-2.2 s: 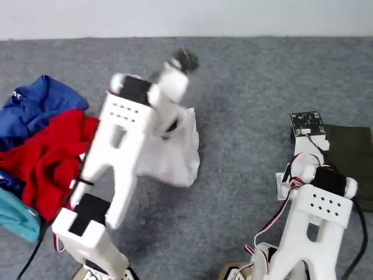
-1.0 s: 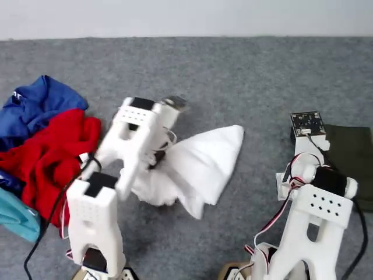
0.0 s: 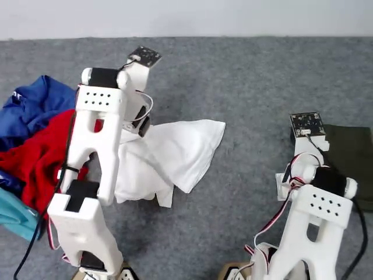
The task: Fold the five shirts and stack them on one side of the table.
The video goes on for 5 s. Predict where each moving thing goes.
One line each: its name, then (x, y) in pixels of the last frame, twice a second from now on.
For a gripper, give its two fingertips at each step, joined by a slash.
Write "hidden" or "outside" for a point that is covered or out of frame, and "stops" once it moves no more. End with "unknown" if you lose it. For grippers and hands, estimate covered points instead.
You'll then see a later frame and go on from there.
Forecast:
left gripper: (118, 124)/(142, 129) (132, 141)/(152, 153) (164, 171)/(177, 194) (166, 189)/(178, 210) (170, 195)/(182, 215) (165, 194)/(176, 214) (161, 192)/(170, 213) (161, 194)/(170, 210) (164, 196)/(166, 199) (167, 174)/(170, 178) (150, 142)/(156, 145)

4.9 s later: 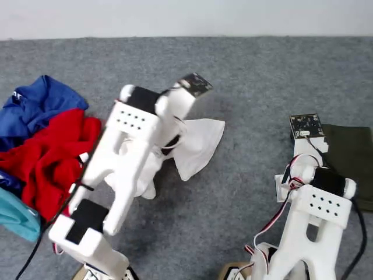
white printed T-shirt: (162, 153) (158, 161) (154, 170) (152, 175) (152, 175) (152, 175) (152, 175) (152, 175) (152, 175) (152, 174) (153, 172)
left gripper: (158, 144)/(162, 147) (120, 134)/(132, 137) (82, 123)/(101, 127) (68, 127)/(91, 132) (90, 151)/(111, 159) (97, 162)/(118, 171) (104, 177)/(123, 188) (105, 178)/(124, 190) (105, 178)/(124, 190) (110, 180)/(129, 193) (130, 199)/(145, 216)
right gripper: (293, 164)/(297, 164) (282, 161)/(287, 161) (272, 159)/(278, 158) (256, 150)/(262, 149) (230, 133)/(237, 131) (193, 151)/(206, 143) (173, 183)/(185, 170) (177, 187)/(188, 176) (178, 184)/(184, 178) (188, 168)/(192, 166) (217, 143)/(221, 140)

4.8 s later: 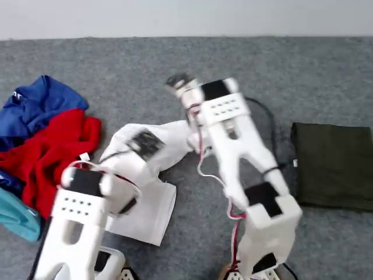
white printed T-shirt: (152, 173) (154, 171) (154, 171) (154, 170) (158, 160) (169, 143) (163, 142) (169, 152) (179, 162) (184, 167) (184, 167)
left gripper: (118, 183)/(135, 198) (136, 210)/(149, 228) (137, 217)/(147, 233) (139, 220)/(143, 226) (141, 194)/(145, 197) (115, 135)/(119, 137) (81, 101)/(87, 105) (96, 124)/(101, 127) (122, 158)/(126, 160) (132, 172)/(136, 174) (133, 173)/(137, 175)
right gripper: (202, 147)/(206, 145) (225, 141)/(229, 138) (226, 141)/(230, 138) (226, 141)/(230, 138) (229, 140)/(233, 137) (260, 120)/(264, 119) (273, 133)/(278, 132) (272, 136)/(281, 135) (269, 134)/(283, 132) (260, 145)/(276, 141) (246, 163)/(263, 157)

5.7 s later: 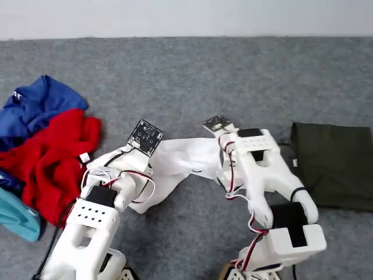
white printed T-shirt: (184, 167) (184, 167) (184, 167) (184, 166) (184, 165) (189, 154) (178, 145) (165, 156) (154, 157) (146, 148) (152, 155)
left gripper: (133, 174)/(137, 176) (133, 174)/(137, 176) (133, 172)/(137, 174) (134, 162)/(138, 165) (134, 153)/(138, 155) (112, 112)/(118, 114) (69, 102)/(77, 111) (32, 104)/(43, 114) (16, 87)/(27, 101) (43, 77)/(53, 90) (41, 81)/(51, 93)
right gripper: (228, 188)/(245, 180) (227, 190)/(237, 185) (229, 187)/(233, 185) (243, 165)/(248, 163) (258, 143)/(263, 141) (309, 128)/(314, 128) (318, 117)/(325, 114) (332, 118)/(342, 112) (340, 118)/(351, 110) (321, 119)/(331, 114) (324, 126)/(333, 119)

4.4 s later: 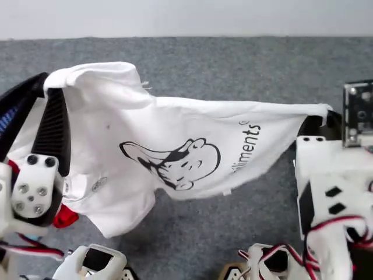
white printed T-shirt: (146, 146) (149, 157) (163, 146) (178, 134) (181, 123) (178, 120) (177, 132) (174, 146) (174, 151) stops
left gripper: (46, 75)/(55, 87) (33, 85)/(44, 98) (72, 65)/(80, 74) (110, 46)/(116, 49) (121, 31)/(126, 33) (117, 34)/(121, 35) (114, 56)/(119, 57) (109, 86)/(117, 88) (105, 118)/(118, 123) (109, 131)/(125, 138) (120, 137)/(136, 144)
right gripper: (320, 116)/(330, 111) (326, 131)/(336, 124) (313, 105)/(320, 100) (299, 78)/(304, 77) (285, 60)/(289, 60) (275, 60)/(280, 60) (274, 87)/(279, 87) (271, 122)/(275, 122) (262, 148)/(266, 147) (256, 163)/(261, 162) (249, 163)/(254, 162)

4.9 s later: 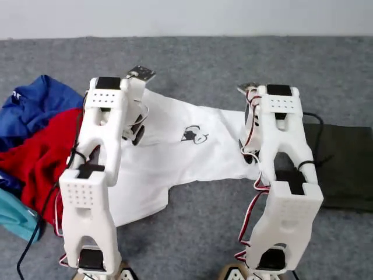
white printed T-shirt: (174, 152) (174, 152) (174, 152) (174, 153) (174, 156) (173, 157) (173, 158) stops
left gripper: (119, 136)/(136, 144) (122, 138)/(137, 143) (127, 139)/(131, 142) (121, 142)/(125, 144) (116, 164)/(120, 166) (112, 178)/(117, 180) (109, 186)/(113, 188) (105, 197)/(109, 200) (106, 207)/(110, 209) (107, 211)/(111, 213) (104, 211)/(112, 216)
right gripper: (249, 163)/(254, 162) (249, 163)/(254, 162) (249, 163)/(254, 162) (252, 160)/(256, 159) (250, 180)/(254, 178) (251, 179)/(255, 178) (255, 176)/(261, 175) (255, 175)/(265, 173) (256, 167)/(271, 163) (254, 178)/(269, 174) (253, 182)/(268, 178)

